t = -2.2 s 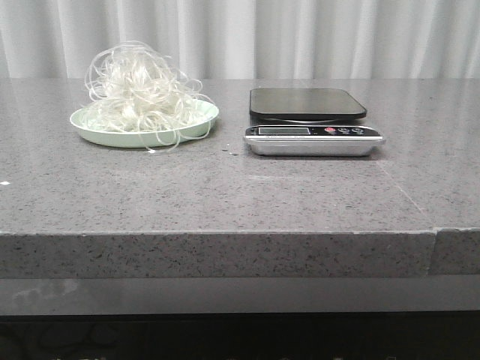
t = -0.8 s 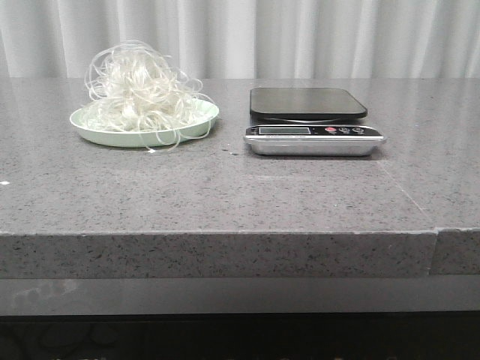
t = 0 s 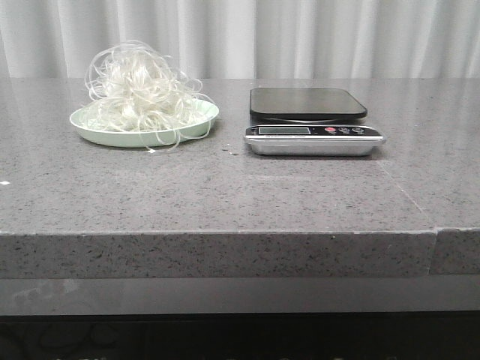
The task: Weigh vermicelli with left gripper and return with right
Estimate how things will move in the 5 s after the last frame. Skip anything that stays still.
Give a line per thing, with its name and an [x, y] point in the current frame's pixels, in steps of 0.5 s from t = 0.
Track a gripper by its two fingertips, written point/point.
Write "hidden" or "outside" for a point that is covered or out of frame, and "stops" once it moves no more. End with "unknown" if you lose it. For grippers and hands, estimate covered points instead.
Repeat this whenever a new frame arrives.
white vermicelli bundle: [143, 96] [143, 96] [143, 96] [143, 96] [143, 98] [143, 102] [140, 94] [164, 35] [253, 6] [280, 40] [303, 69]
left gripper: outside outside outside [27, 47]/[87, 53] [91, 58]/[142, 61] [106, 80]/[147, 81] [116, 75]/[135, 74] outside outside outside [286, 24]/[325, 28]

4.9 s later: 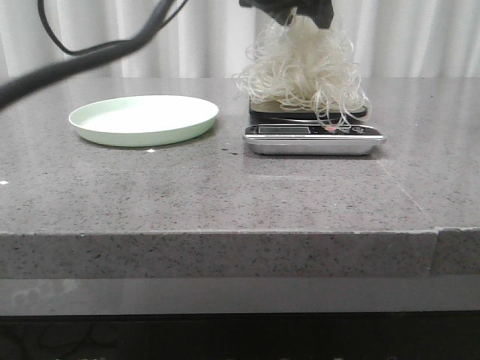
white vermicelli bundle: [303, 69] [302, 67] [302, 67] [302, 67] [302, 67] [302, 74] [302, 77] [277, 15] [143, 11] [141, 52] [140, 93]
right gripper: outside outside outside outside outside [271, 61]/[321, 49] [285, 64]/[306, 54] outside outside outside outside

